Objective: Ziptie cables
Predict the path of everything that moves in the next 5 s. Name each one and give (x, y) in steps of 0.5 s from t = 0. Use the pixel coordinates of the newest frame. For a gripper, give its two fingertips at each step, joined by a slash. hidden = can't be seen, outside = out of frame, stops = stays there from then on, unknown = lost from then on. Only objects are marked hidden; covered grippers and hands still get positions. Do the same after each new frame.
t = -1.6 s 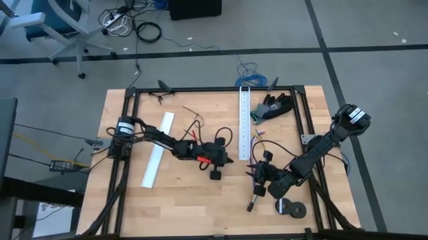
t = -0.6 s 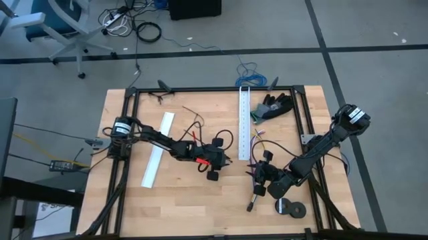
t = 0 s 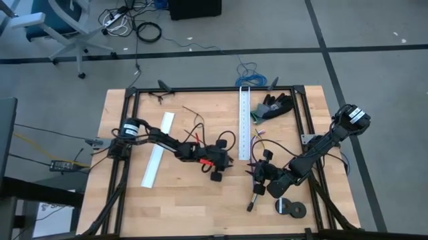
black zip tie: hidden hidden hidden (203, 153) (199, 151) (198, 151) (198, 151) (198, 151) (198, 151) (197, 153) (197, 159)
robot's left gripper: (234, 160)/(233, 165) (233, 161)/(233, 161) (233, 157)/(233, 157) (216, 155)/(216, 155) (213, 158)/(213, 159) stops
robot's right gripper: (246, 171)/(247, 166) (246, 171)/(247, 166) (246, 170)/(247, 165) (235, 173)/(236, 168) (228, 166)/(229, 162) (228, 163)/(229, 161) (237, 162)/(237, 160) (237, 170)/(238, 170) (225, 166)/(226, 163) (223, 165)/(224, 160) (223, 164)/(223, 164)

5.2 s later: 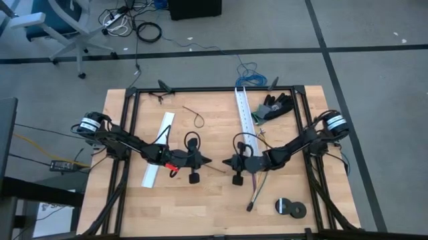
black zip tie: (197, 162) (197, 162) (197, 162) (194, 171) (200, 166) (207, 162) (206, 155) (201, 153) (199, 152) stops
robot's left gripper: (211, 160)/(211, 161) (213, 160)/(213, 161) (213, 161)/(213, 162) (213, 161)/(213, 162) (213, 163)/(213, 164) (214, 159)/(214, 166) (220, 148)/(221, 155) (220, 141)/(221, 148) (220, 140)/(221, 147) (220, 145)/(220, 146) (221, 147)/(221, 147)
robot's right gripper: (222, 162)/(222, 162) (228, 172)/(228, 171) (224, 175)/(224, 171) (224, 171)/(224, 171) (230, 166)/(230, 166) (235, 162)/(235, 162) (232, 145)/(232, 145) (225, 144)/(225, 144) stops

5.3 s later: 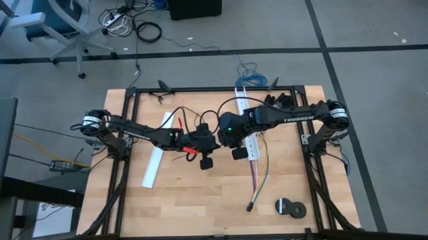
robot's left gripper: (220, 146)/(220, 146) (220, 143)/(220, 143) (205, 134)/(205, 134) (202, 131)/(202, 131) (201, 121)/(201, 121) (202, 122)/(202, 122) (204, 123)/(204, 123) (205, 127)/(205, 127) (206, 137)/(206, 137) stops
robot's right gripper: (225, 144)/(223, 139) (248, 136)/(248, 129) (261, 152)/(262, 146) (225, 161)/(224, 156) (209, 160)/(207, 157) (200, 160)/(197, 159) (199, 159)/(199, 159) (196, 155)/(196, 155) (199, 155)/(199, 155) (202, 155)/(202, 155) (204, 153)/(204, 153)

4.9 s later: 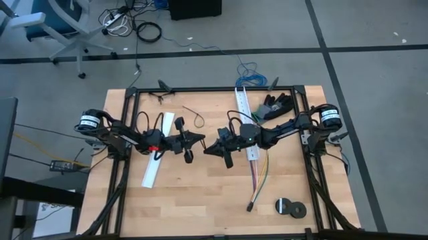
black zip tie: (203, 146) (203, 147) (205, 147) (207, 150) (209, 151) stops
robot's left gripper: (205, 136)/(205, 136) (205, 137)/(205, 137) (206, 138)/(206, 138) (206, 143)/(206, 143) (209, 146)/(209, 146) (210, 147)/(210, 147) stops
robot's right gripper: (204, 152)/(204, 152) (204, 153)/(204, 153) (205, 150)/(205, 150) (208, 153)/(208, 153) (209, 154)/(209, 154) (211, 156)/(211, 156) stops

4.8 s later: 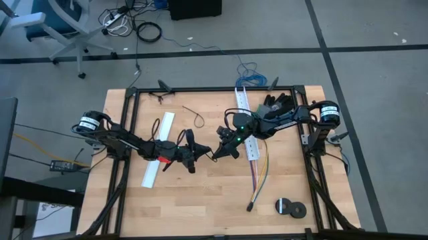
robot's right gripper: (212, 157)/(212, 157) (211, 154)/(211, 154) (215, 159)/(215, 159) (215, 158)/(215, 158) (215, 157)/(215, 157) (214, 157)/(213, 155) (219, 147)/(218, 144) (210, 149)/(209, 145) (210, 150)/(209, 148) (213, 148)/(212, 147) (210, 146)/(209, 145)

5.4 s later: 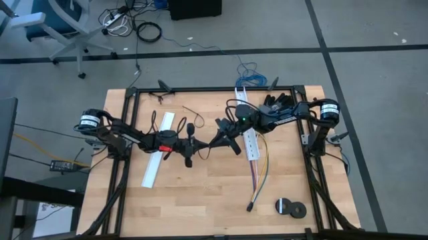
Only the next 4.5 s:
black zip tie: (204, 152) (205, 151) (204, 153) (201, 155) (198, 167) (197, 167) (197, 166) stops
robot's left gripper: (209, 145)/(209, 145) (209, 146)/(209, 146) (208, 147)/(208, 147) (207, 149)/(207, 149) (205, 163)/(205, 163) (204, 163)/(204, 163) (204, 160)/(204, 160) stops
robot's right gripper: (210, 146)/(209, 145) (208, 143)/(208, 143) (208, 135)/(208, 135) (218, 135)/(218, 135) (222, 149)/(222, 149) (210, 154)/(209, 151) (210, 155)/(208, 152) (209, 155)/(207, 153) (209, 155)/(207, 153) (209, 156)/(209, 156)

